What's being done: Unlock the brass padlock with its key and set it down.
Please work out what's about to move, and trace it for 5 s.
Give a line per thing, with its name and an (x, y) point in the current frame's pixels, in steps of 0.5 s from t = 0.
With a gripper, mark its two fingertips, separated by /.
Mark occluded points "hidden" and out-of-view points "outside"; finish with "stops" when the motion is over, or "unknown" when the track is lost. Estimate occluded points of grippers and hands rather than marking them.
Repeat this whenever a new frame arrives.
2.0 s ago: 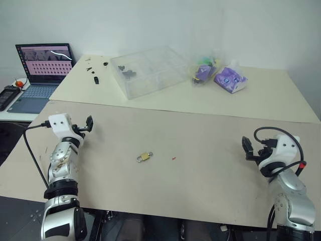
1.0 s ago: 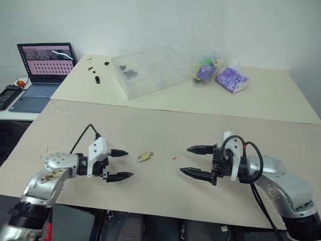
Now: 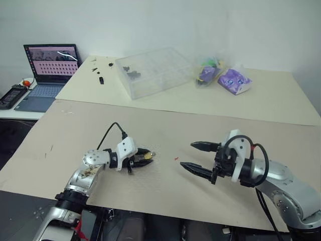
brass padlock: (145, 157) (145, 156) (140, 141) (143, 136) (144, 136) (145, 136) (145, 135) stops
small silver key: (153, 154) (152, 156) (148, 143) (152, 138) (153, 138) (154, 138) (154, 137) (154, 136) stops
left gripper: (150, 152)/(153, 160) (150, 153)/(152, 160) (146, 138)/(147, 146) (150, 134)/(151, 142) (151, 134)/(151, 143) (152, 134)/(152, 142) (153, 133)/(153, 141) (153, 132)/(153, 140) stops
right gripper: (190, 144)/(180, 163) (189, 146)/(179, 167) (176, 122)/(176, 140) (164, 126)/(165, 141) (157, 130)/(159, 141) (156, 135)/(157, 138) (159, 138)/(159, 140) (157, 127)/(158, 136) (154, 128)/(155, 136) (154, 132)/(154, 135) (154, 133)/(154, 136)

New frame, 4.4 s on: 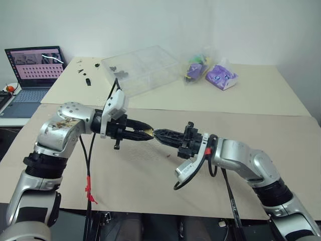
left gripper: (153, 129)/(154, 138) (153, 130)/(154, 138) (153, 131)/(154, 139) (153, 131)/(154, 139) (153, 131)/(153, 139) (152, 129)/(152, 138) (151, 128)/(152, 138) (150, 129)/(151, 139) (151, 129)/(151, 139) (151, 126)/(152, 142) (149, 122)/(149, 142)
right gripper: (153, 132)/(154, 135) (154, 133)/(154, 136) (154, 134)/(154, 137) (153, 134)/(154, 137) (152, 133)/(152, 136) (149, 131)/(150, 136) (146, 128)/(147, 136) (144, 129)/(146, 137) (144, 131)/(145, 137) stops

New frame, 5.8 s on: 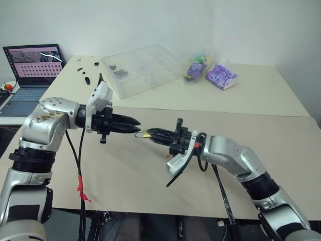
brass padlock: (143, 134) (145, 129) (146, 123) (147, 121) (149, 125) (148, 124) (147, 122) (152, 119) (160, 136) (160, 159) (160, 159)
left gripper: (140, 124)/(141, 130) (141, 125)/(142, 132) (142, 125)/(142, 131) (142, 123)/(142, 129) (142, 116)/(142, 122) (145, 117)/(146, 122) (145, 118)/(146, 123) (140, 123)/(141, 128) (134, 136)/(134, 143) (135, 156)/(135, 163) (138, 160)/(137, 167)
right gripper: (146, 131)/(148, 136) (148, 126)/(150, 132) (149, 119)/(151, 125) (150, 118)/(151, 125) (152, 120)/(153, 128) (151, 120)/(152, 128) (150, 118)/(151, 125) (155, 114)/(156, 121) (163, 131)/(163, 137) (161, 155)/(162, 160) (161, 154)/(162, 160)

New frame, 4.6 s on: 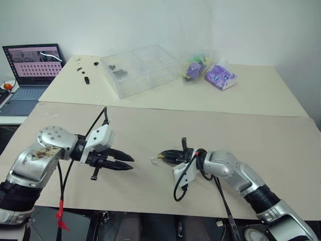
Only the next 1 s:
left gripper: (134, 161)/(133, 168) (138, 160)/(138, 167) (139, 156)/(139, 162)
right gripper: (160, 153)/(161, 158) (161, 155)/(162, 160) (178, 155)/(176, 166)

